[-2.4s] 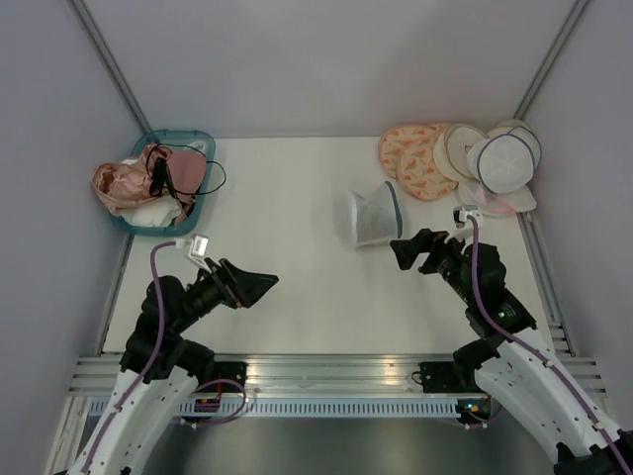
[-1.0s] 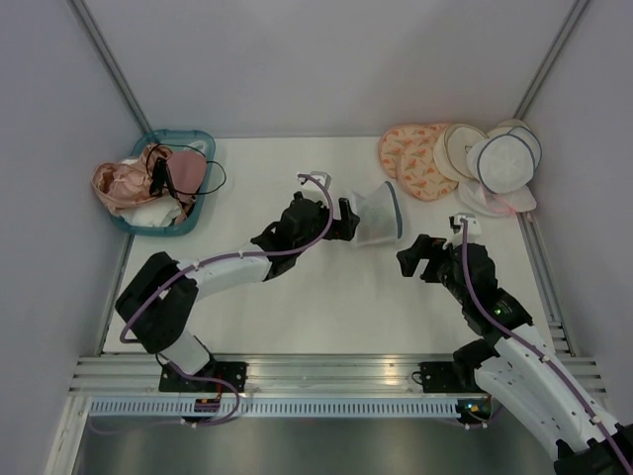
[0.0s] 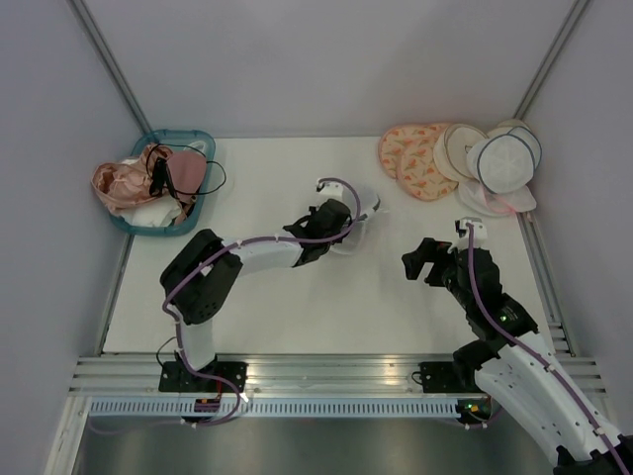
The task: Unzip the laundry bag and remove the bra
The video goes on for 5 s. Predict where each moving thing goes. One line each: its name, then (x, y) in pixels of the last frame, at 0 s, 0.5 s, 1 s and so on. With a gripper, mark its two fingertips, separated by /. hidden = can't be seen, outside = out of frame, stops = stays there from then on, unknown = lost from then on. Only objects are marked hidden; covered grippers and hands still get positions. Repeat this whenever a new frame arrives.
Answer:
white mesh laundry bag: (352, 219) (340, 240) (346, 266) (347, 274) (347, 271) (352, 267) (357, 260) (348, 266) (340, 266) (340, 261) (347, 266)
robot's left gripper: (331, 226)/(331, 226) (314, 248)/(314, 248) (330, 265)/(330, 265) (330, 264)/(330, 264) (331, 262)/(331, 262) (314, 240)/(327, 244) (319, 299)/(334, 294) (334, 287)/(348, 277) (336, 274)/(336, 274) (335, 274)/(335, 274) (341, 274)/(341, 274)
robot's right gripper: (404, 256)/(435, 259) (403, 258)/(433, 260) (377, 255)/(401, 257) (373, 264)/(392, 271) (379, 281)/(385, 285) (381, 270)/(381, 270) (379, 265)/(379, 265) (368, 269)/(368, 269) (362, 272)/(372, 277) (370, 287)/(380, 285) (354, 308)/(365, 301)

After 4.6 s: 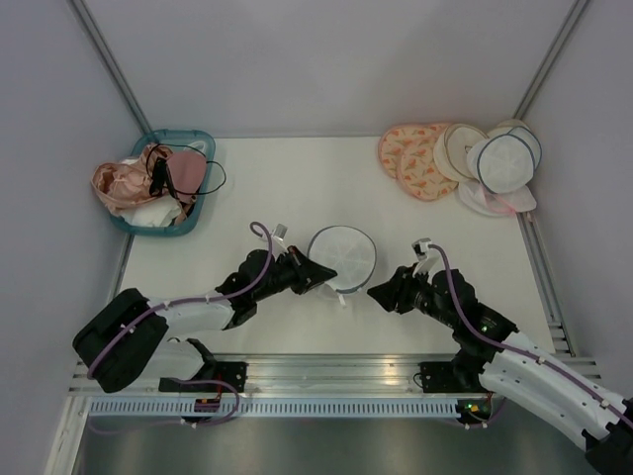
white mesh laundry bag: (341, 260) (348, 267) (343, 265) (342, 265) (342, 265) (341, 265) (344, 263) (336, 220) (337, 227) (335, 244) (336, 252)
robot's left gripper: (336, 272)/(336, 272) (340, 275)/(340, 275) (334, 273)/(334, 273) (331, 273)/(331, 273) (331, 274)/(331, 274) (331, 274)/(331, 274) (331, 273)/(331, 273) (326, 227)/(326, 227) (320, 236)/(320, 236) (322, 266)/(322, 266) (324, 261)/(324, 261)
robot's right gripper: (368, 291)/(377, 288) (351, 305)/(363, 298) (351, 295)/(356, 292) (365, 288)/(365, 288) (346, 306)/(358, 297) (348, 292)/(348, 292) (364, 288)/(364, 288) (375, 288)/(375, 288) (353, 288)/(376, 279) (341, 288)/(358, 279) (343, 286)/(359, 278)

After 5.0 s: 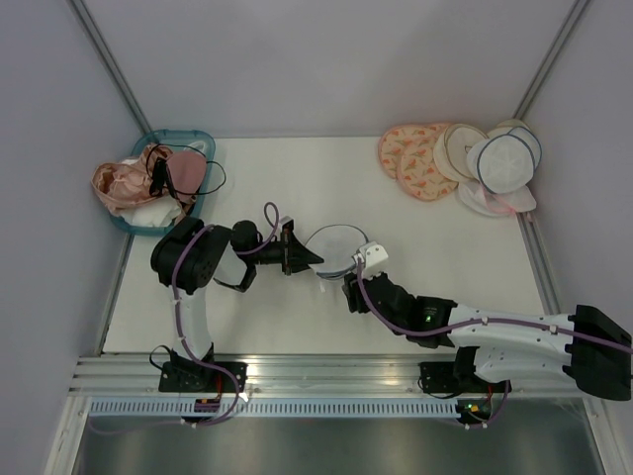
white mesh laundry bag: (336, 252) (334, 256) (341, 255) (355, 248) (354, 260) (353, 269) (346, 263) (350, 253) (352, 252) (354, 268) (352, 272)
robot's left gripper: (324, 261)/(324, 261) (323, 267)/(323, 267) (326, 266)/(326, 266) (322, 246)/(332, 231) (318, 304)/(332, 292) (327, 283)/(334, 275) (324, 266)/(324, 266) (332, 264)/(332, 264) (324, 249)/(342, 242) (309, 281)/(325, 272) (333, 278)/(333, 278)
robot's right gripper: (343, 286)/(359, 278) (347, 279)/(347, 279) (367, 277)/(367, 277) (374, 278)/(374, 278) (345, 295)/(345, 295) (334, 304)/(334, 304) (351, 298)/(351, 298) (386, 276)/(386, 276) (376, 276)/(376, 276) (337, 301)/(337, 301) (334, 303)/(334, 303)

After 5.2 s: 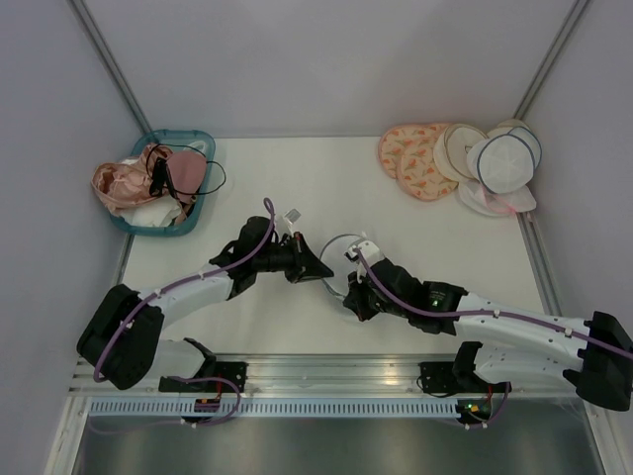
white mesh laundry bag: (351, 273) (352, 267) (355, 252) (350, 265) (351, 275) (347, 272) (346, 271) (351, 275) (353, 274) (350, 270) (344, 259)
black bra: hidden hidden hidden hidden hidden hidden hidden (352, 277) (349, 272) (346, 270) (341, 258)
robot's left gripper: (332, 273)/(332, 273) (334, 269)/(334, 269) (325, 233)/(343, 226) (314, 278)/(330, 268) (336, 277)/(336, 277) (329, 269)/(329, 269) (324, 269)/(327, 266) (305, 266)/(321, 256) (299, 300)/(317, 287) (332, 284)/(333, 284) (316, 265)/(316, 265)
robot's right gripper: (345, 301)/(345, 301) (389, 277)/(389, 277) (382, 274)/(382, 274) (334, 300)/(334, 300) (331, 301)/(331, 301) (359, 291)/(359, 291) (381, 286)/(381, 286) (401, 286)/(401, 286) (397, 286)/(397, 286) (397, 288)/(397, 288) (397, 278)/(427, 283)

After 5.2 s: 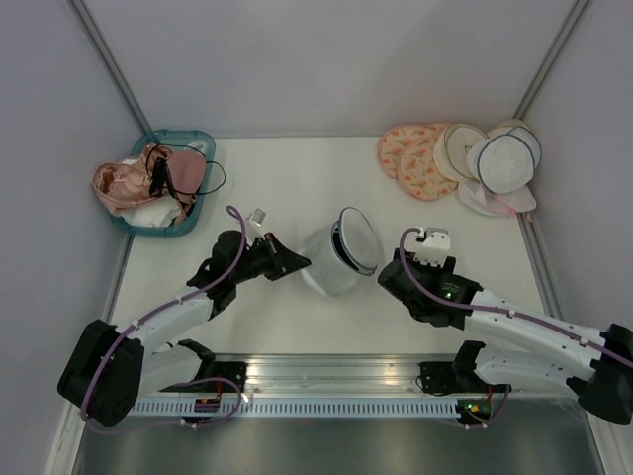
white mesh laundry bag: (341, 254) (344, 263) (348, 269) (352, 276) (353, 280) (354, 278) (355, 278) (359, 280) (362, 281) (359, 282) (355, 283)
black bra: (339, 254) (339, 262) (338, 267) (337, 272) (334, 276) (336, 273) (343, 269) (352, 239) (342, 185) (326, 211) (310, 238)
robot's left gripper: (309, 262)/(309, 262) (308, 268)/(308, 268) (307, 270)/(307, 270) (301, 280)/(301, 280) (303, 280)/(303, 280) (304, 284)/(304, 284) (301, 283)/(305, 281) (303, 282)/(303, 282) (292, 290)/(308, 283) (287, 271)/(294, 281) (291, 264)/(289, 284)
robot's right gripper: (399, 272)/(431, 277) (348, 266)/(381, 259) (362, 253)/(398, 252) (377, 257)/(413, 256) (338, 284)/(367, 276) (337, 277)/(337, 277) (351, 267)/(351, 267) (361, 246)/(361, 246) (356, 173)/(356, 173) (331, 207)/(331, 207) (311, 243)/(311, 243)

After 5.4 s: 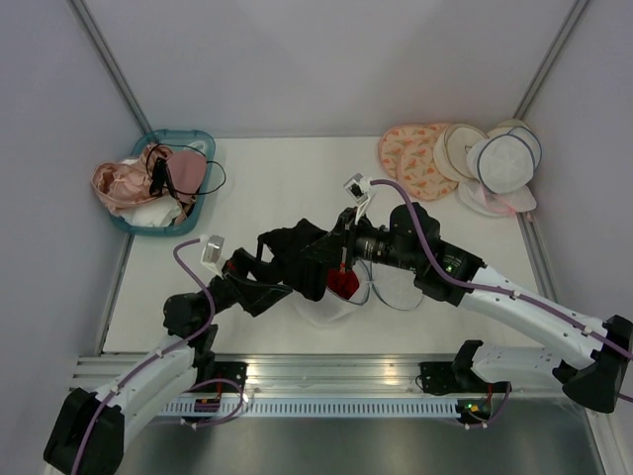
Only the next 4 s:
black bra: (299, 256) (301, 256) (300, 261) (299, 265) (296, 272) (283, 241) (220, 173) (144, 121) (131, 114)
robot's left gripper: (293, 269)/(291, 286) (284, 269)/(288, 287) (288, 259)/(289, 275) (298, 269)/(296, 275) (294, 273)/(294, 273) (286, 250)/(286, 250) (213, 176)/(213, 176) (129, 116)/(129, 116) (107, 125)/(123, 99)
robot's right gripper: (303, 250)/(303, 250) (310, 249)/(310, 249) (309, 254)/(309, 254) (306, 258)/(306, 258) (306, 264)/(306, 264) (317, 263)/(335, 247) (356, 263)/(379, 247) (351, 272)/(376, 258) (345, 283)/(370, 269)

